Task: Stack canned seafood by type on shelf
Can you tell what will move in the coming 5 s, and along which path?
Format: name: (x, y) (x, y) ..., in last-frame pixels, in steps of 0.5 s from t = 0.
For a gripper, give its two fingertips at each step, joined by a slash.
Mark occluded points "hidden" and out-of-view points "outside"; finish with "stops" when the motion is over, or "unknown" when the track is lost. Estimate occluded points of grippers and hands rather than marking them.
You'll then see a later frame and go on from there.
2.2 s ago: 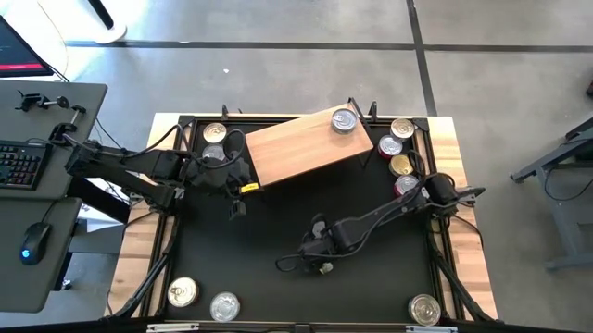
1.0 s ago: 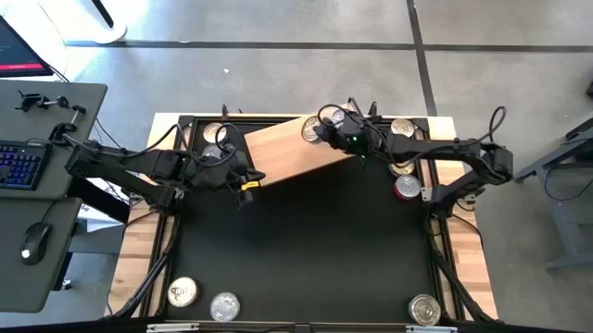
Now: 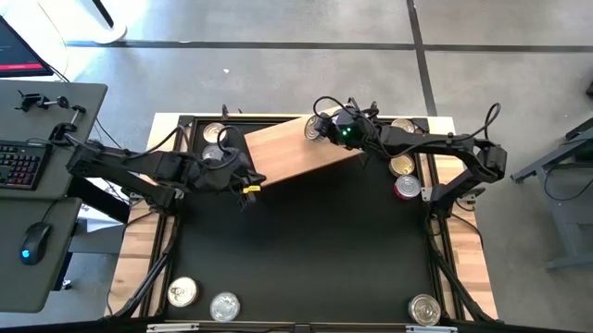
left gripper: (266, 179)/(266, 177) (269, 188)/(269, 185) (271, 191)/(271, 188) (271, 191)/(271, 188) (271, 191)/(271, 188) (271, 189)/(271, 186) (271, 186)/(271, 183) (271, 185)/(271, 182) (271, 185)/(271, 182) (270, 188)/(270, 186) (221, 267)/(247, 256)
right gripper: (315, 140)/(322, 117) (316, 141)/(322, 117) (315, 142)/(323, 119) (321, 136)/(327, 121) (328, 131)/(330, 123) (327, 139)/(327, 131) (322, 157)/(321, 148) (319, 159)/(318, 150) (317, 157)/(316, 148) (318, 156)/(318, 148) (340, 177)/(337, 164)

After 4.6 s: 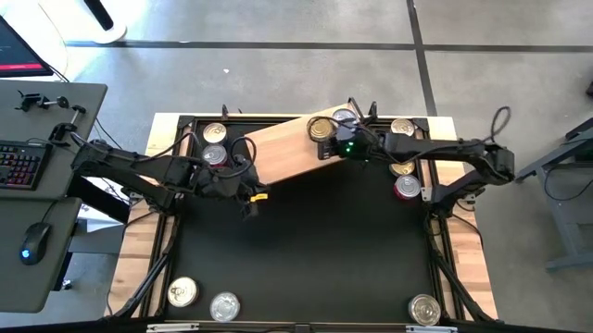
red can with silver lid: (224, 307) (224, 307) (224, 307) hidden (281, 265) (302, 244) (308, 238) (308, 238) (306, 238) stops
left gripper: (270, 190)/(270, 187) (209, 286)/(242, 273) (211, 313)/(237, 301) (219, 309)/(244, 296) (263, 282)/(281, 263) (295, 254)/(309, 233) (285, 255)/(300, 220) stops
right gripper: (319, 156)/(319, 148) (345, 182)/(341, 167) (359, 216)/(355, 194) (361, 238)/(355, 216) (367, 238)/(359, 216) (369, 229)/(354, 215) (344, 239)/(335, 222) (329, 246)/(323, 227) (324, 246)/(319, 227) (320, 246)/(316, 227) (317, 245)/(313, 227)

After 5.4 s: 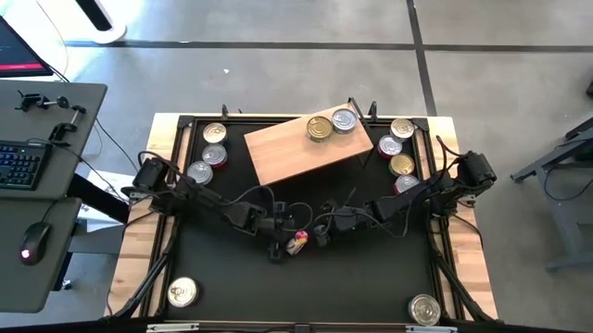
red can with silver lid: (296, 242) (297, 241) (300, 240) (298, 240) (296, 240) hidden hidden (296, 141) stops
left gripper: (285, 253)/(298, 224) (272, 239)/(283, 207) (250, 239)/(258, 215) (243, 218)/(247, 206) (235, 198)/(235, 196) (221, 186)/(221, 183) stops
right gripper: (314, 244)/(310, 227) (322, 235)/(304, 221) (315, 244)/(292, 228) (310, 246)/(290, 230) (305, 243)/(288, 224) (298, 208)/(287, 184) (298, 157)/(294, 131) (299, 154)/(294, 128) (301, 159)/(296, 128) (304, 162)/(298, 127) (305, 183)/(298, 147)

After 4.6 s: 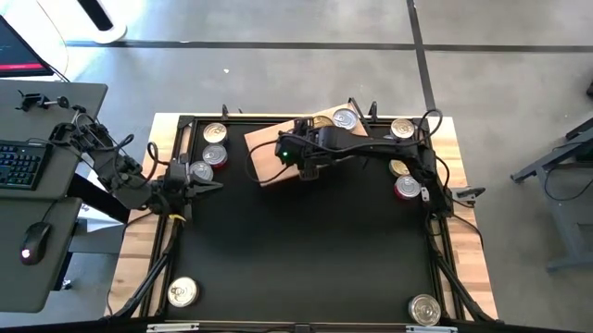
red can with silver lid: (407, 187) (407, 187) (407, 187) (407, 187) (407, 187) (404, 189) (393, 197) (355, 217) (316, 238) stops
left gripper: (223, 187)/(223, 184) (223, 187)/(223, 184) (222, 185)/(222, 182) (223, 182)/(223, 180) (224, 180)/(224, 177) (235, 188)/(235, 186) (252, 205)/(252, 202) (263, 222)/(264, 219) (274, 240)/(276, 235) (286, 250)/(298, 225) (293, 255)/(306, 227)
right gripper: (305, 162)/(298, 127) (305, 189)/(298, 152) (354, 218)/(346, 181) (375, 211)/(368, 178) (396, 203)/(390, 175) (401, 202)/(397, 177) (390, 209)/(386, 185) (354, 230)/(349, 206) (318, 251)/(312, 226) (341, 260)/(334, 232) (342, 260)/(334, 232)

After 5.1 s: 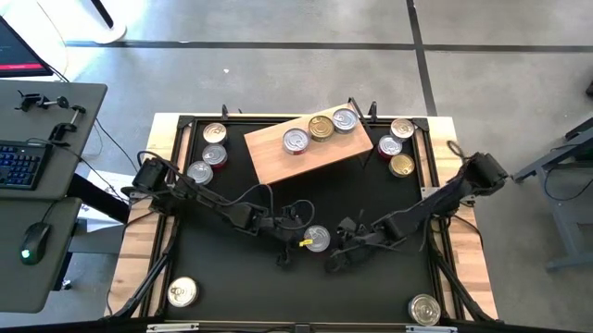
left gripper: (294, 256)/(307, 228) (295, 257)/(308, 228) (295, 258)/(309, 228) (301, 257)/(313, 230) (308, 256)/(317, 231) (300, 250)/(308, 226) (285, 242)/(292, 219) (265, 221)/(269, 208) (251, 207)/(251, 201) stops
right gripper: (341, 259)/(334, 231) (335, 255)/(329, 230) (329, 251)/(325, 228) (327, 251)/(323, 228) (327, 252)/(323, 230) (332, 256)/(325, 230) (337, 263)/(329, 229) (328, 254)/(324, 222) (314, 244)/(316, 217) (307, 240)/(310, 215) (310, 209)/(310, 184)

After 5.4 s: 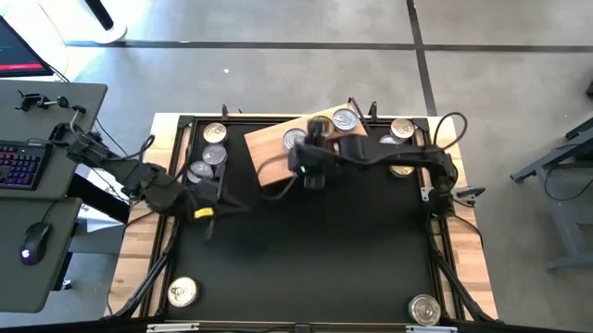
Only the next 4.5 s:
left gripper: (250, 210)/(250, 207) (222, 223)/(222, 220) (213, 229)/(213, 226) (213, 229)/(213, 227) (214, 230)/(214, 227) (215, 231)/(215, 228) (215, 231)/(215, 228) (215, 229)/(215, 227) (215, 230)/(216, 226) (213, 268)/(218, 260)
right gripper: (313, 170)/(312, 144) (302, 154)/(294, 130) (299, 148)/(291, 124) (299, 148)/(291, 124) (300, 149)/(291, 124) (300, 151)/(292, 123) (302, 155)/(293, 122) (303, 158)/(295, 124) (310, 179)/(307, 141) (329, 222)/(321, 183)

